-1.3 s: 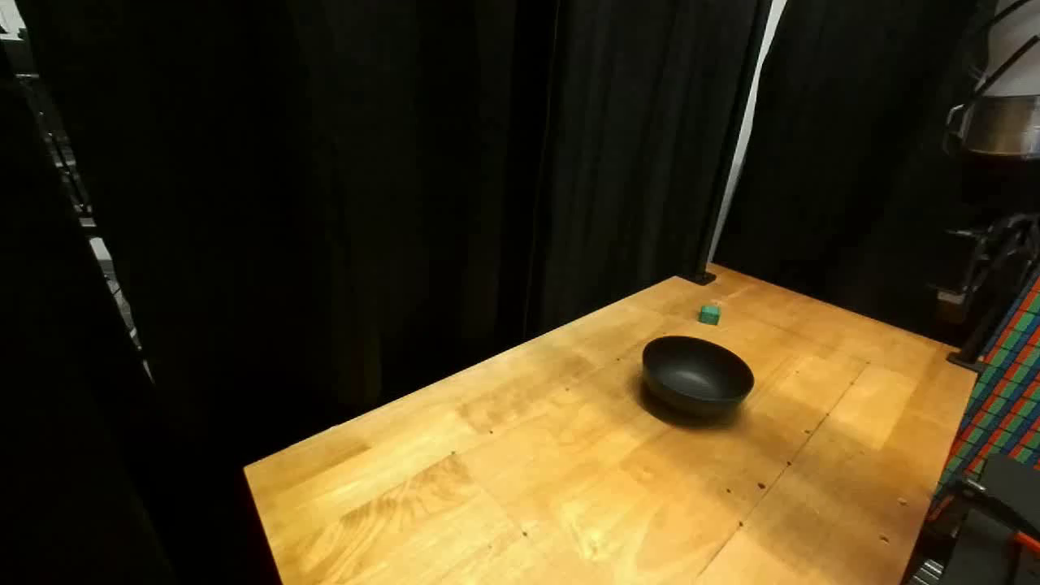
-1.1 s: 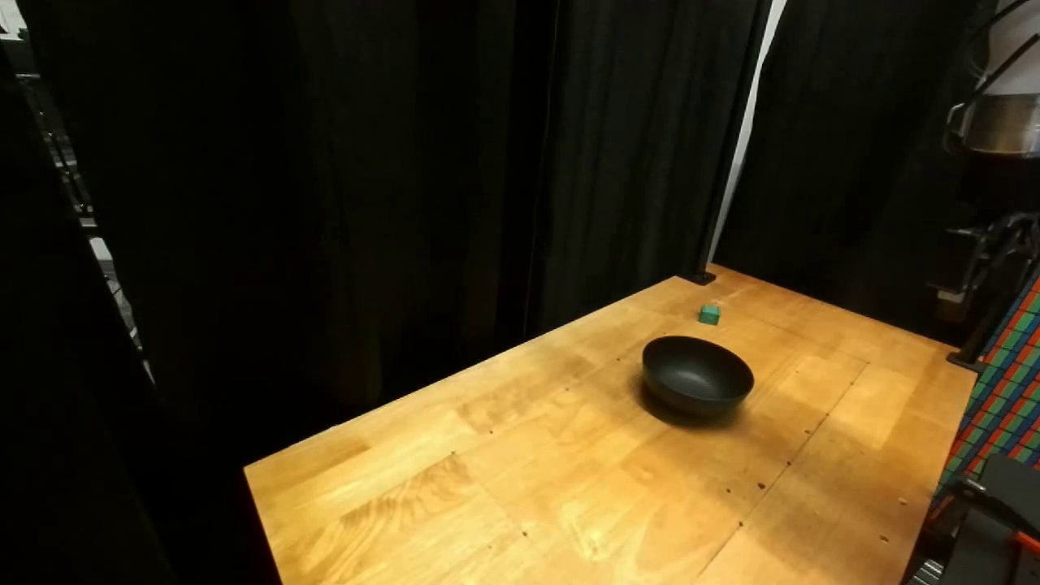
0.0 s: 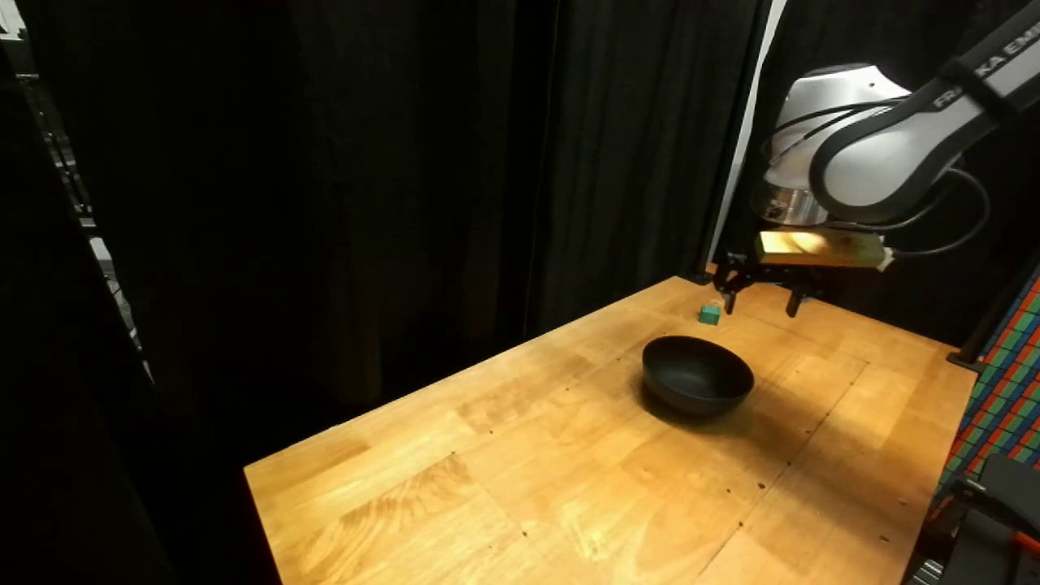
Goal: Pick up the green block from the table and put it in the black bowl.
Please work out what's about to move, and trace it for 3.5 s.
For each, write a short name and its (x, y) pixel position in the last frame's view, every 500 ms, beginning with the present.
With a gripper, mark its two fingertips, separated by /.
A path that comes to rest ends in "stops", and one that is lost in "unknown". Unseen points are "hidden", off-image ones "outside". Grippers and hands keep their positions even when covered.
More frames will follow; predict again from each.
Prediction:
gripper: (784, 314)/(728, 311) (736, 301)/(690, 292) (723, 300)/(681, 290) (730, 323)/(688, 314) (730, 324)/(698, 317) (718, 315)/(700, 310) (718, 294)/(697, 289) (728, 337)/(701, 334)

